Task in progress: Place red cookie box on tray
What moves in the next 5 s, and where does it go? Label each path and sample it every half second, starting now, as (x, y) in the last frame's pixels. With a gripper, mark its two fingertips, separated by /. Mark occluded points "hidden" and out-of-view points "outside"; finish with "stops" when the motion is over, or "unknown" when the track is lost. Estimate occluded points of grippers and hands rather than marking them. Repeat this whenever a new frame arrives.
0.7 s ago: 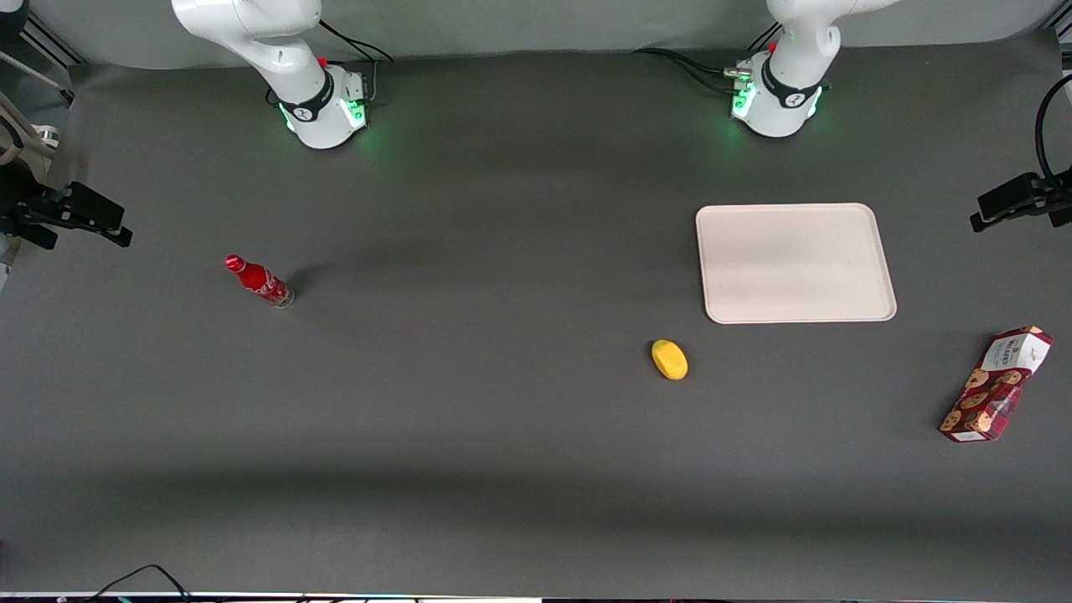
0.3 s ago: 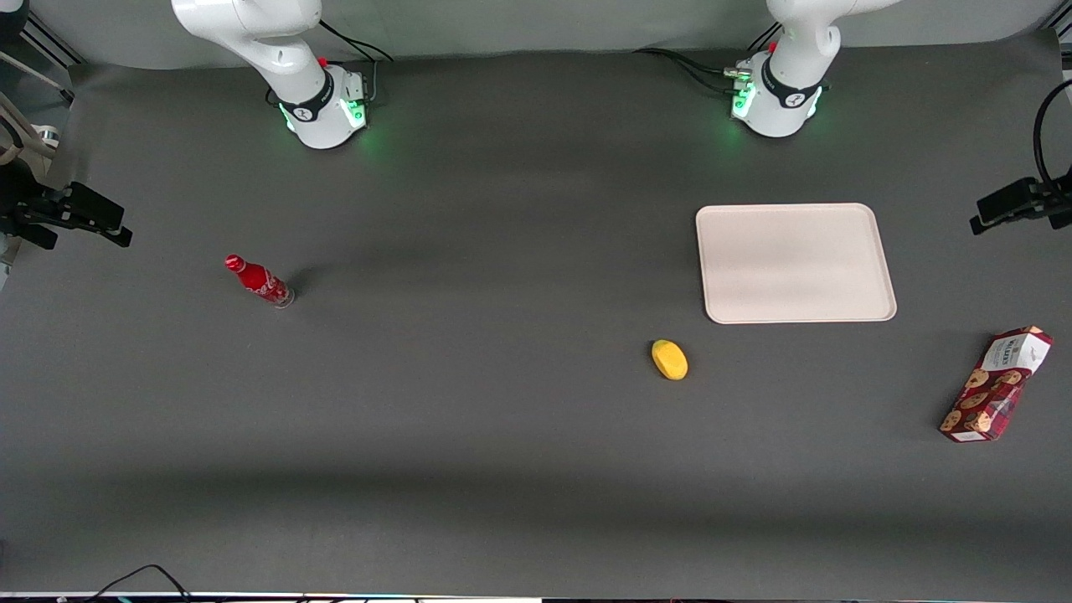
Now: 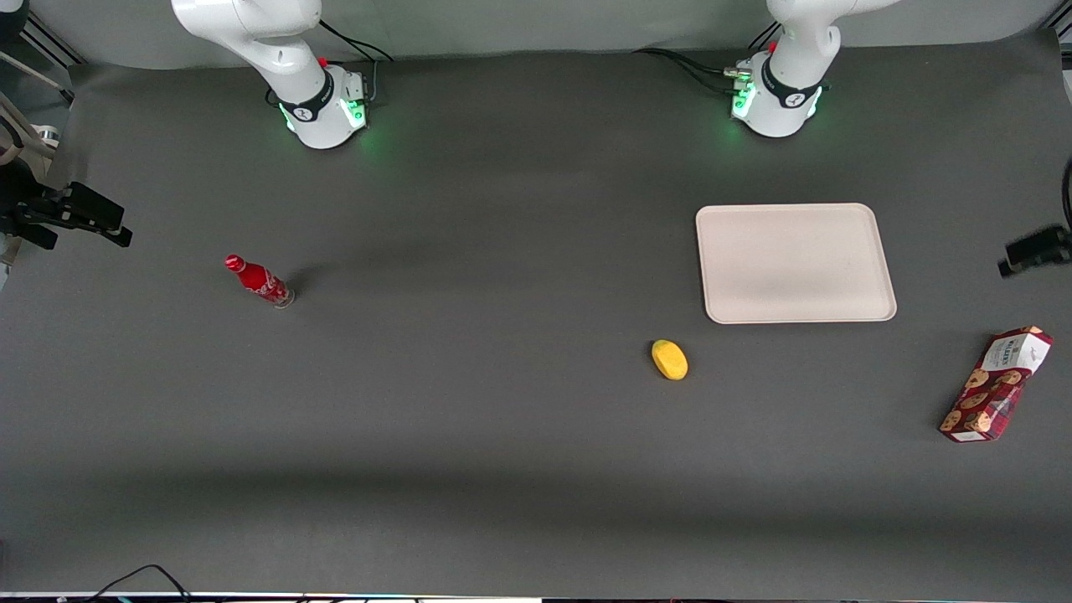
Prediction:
red cookie box: (995, 384) (995, 384) (995, 384) (1011, 368) (1027, 351) (998, 307) (910, 259) (872, 248) stops
right gripper: (1000, 270)/(1007, 250) (1009, 344)/(1014, 325) (986, 368)/(992, 351) (1002, 362)/(1008, 343) (1020, 356)/(1025, 335) (994, 316)/(998, 297) (909, 267)/(911, 254) (868, 255)/(870, 244) (890, 260)/(891, 247) (930, 270)/(929, 254) (953, 276)/(951, 258)

